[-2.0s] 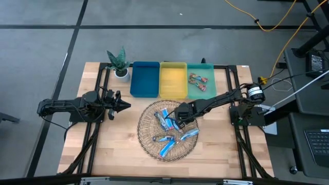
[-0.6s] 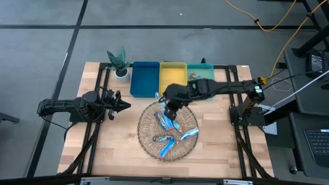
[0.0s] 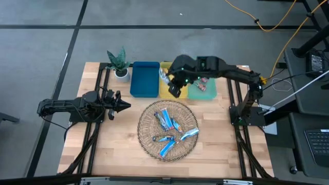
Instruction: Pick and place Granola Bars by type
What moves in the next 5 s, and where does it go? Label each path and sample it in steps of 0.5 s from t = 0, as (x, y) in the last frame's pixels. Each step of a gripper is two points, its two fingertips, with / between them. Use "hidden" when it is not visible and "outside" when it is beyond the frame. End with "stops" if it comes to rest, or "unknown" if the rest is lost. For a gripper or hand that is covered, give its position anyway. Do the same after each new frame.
gold and silver granola bar: (166, 79) (175, 57) (179, 52) (173, 63) (170, 72) (171, 73) (172, 77) stops
robot's right gripper: (169, 84)/(169, 84) (177, 63)/(177, 62) (181, 56)/(182, 55) (175, 67)/(176, 66) (172, 74)/(172, 73) (172, 74)/(173, 73) (175, 77)/(177, 74) (173, 74)/(175, 71) (174, 87)/(177, 82) (180, 112)/(181, 106) (187, 131)/(190, 121)

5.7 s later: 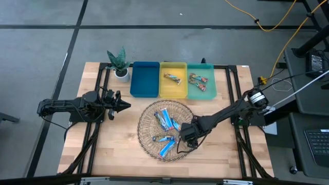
blue and white granola bar: hidden hidden hidden hidden (181, 134) (175, 127) (170, 108) (170, 85) (175, 65) (174, 59) (171, 67)
robot's right gripper: (190, 140)/(193, 129) (191, 138)/(193, 131) (192, 135)/(193, 133) (191, 137)/(191, 136) (185, 137)/(185, 136) (182, 131)/(183, 129) (176, 113)/(177, 112) (174, 89)/(175, 88) (181, 67)/(181, 65) (178, 61)/(178, 60) (174, 70)/(174, 69)

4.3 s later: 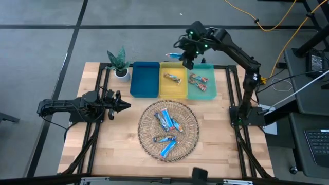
blue and white granola bar: (176, 56) (171, 64) (171, 71) (174, 80) (173, 86) stops
robot's right gripper: (180, 60)/(180, 59) (174, 67)/(174, 66) (174, 73)/(174, 72) (176, 82)/(177, 81) (176, 85)/(177, 83) (173, 87)/(174, 82) (172, 89)/(174, 84) (175, 93)/(178, 87) (170, 105)/(172, 98) (167, 114)/(170, 108) (162, 117)/(165, 111)

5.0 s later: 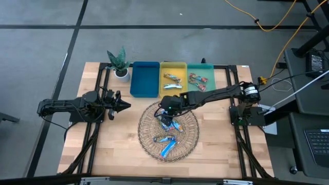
blue and pink granola bar: (168, 119) (168, 119) (167, 119) (167, 119) (165, 117) (161, 112) (167, 107) (177, 100) (189, 84) (201, 68) (210, 57)
robot's right gripper: (162, 117)/(165, 111) (162, 115)/(168, 108) (162, 117)/(168, 111) (163, 115)/(166, 113) (162, 114)/(163, 113) (155, 108)/(156, 107) (158, 105)/(159, 103) (172, 101)/(173, 99) (177, 88)/(178, 86) (193, 65)/(195, 63) (206, 51)/(207, 49)

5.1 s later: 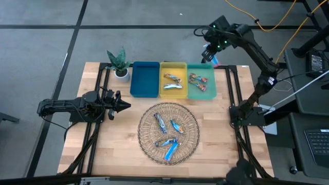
blue and pink granola bar: (211, 55) (206, 71) (204, 78) (203, 84) (202, 90) (200, 91) stops
robot's right gripper: (206, 51)/(208, 50) (201, 68)/(203, 66) (197, 83)/(198, 82) (197, 85)/(197, 84) (195, 87)/(195, 85) (193, 90)/(193, 89) (193, 91)/(194, 88) (192, 88)/(193, 85) (190, 81)/(192, 78) (191, 76)/(192, 72) (191, 100)/(190, 95)

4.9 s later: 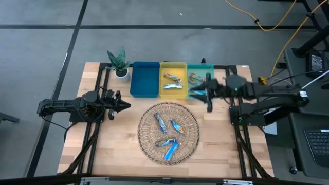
robot's left gripper: (131, 105)/(131, 106) (131, 105)/(131, 106) (131, 105)/(131, 106) (131, 105)/(131, 106) (131, 105)/(131, 106) (131, 97)/(131, 98) (128, 94)/(128, 95) (139, 92)/(138, 93) (162, 104)/(161, 108) (165, 106)/(163, 116) (165, 116)/(161, 125)
robot's right gripper: (190, 94)/(190, 89) (203, 102)/(203, 97) (212, 103)/(211, 99) (207, 108)/(206, 106) stops

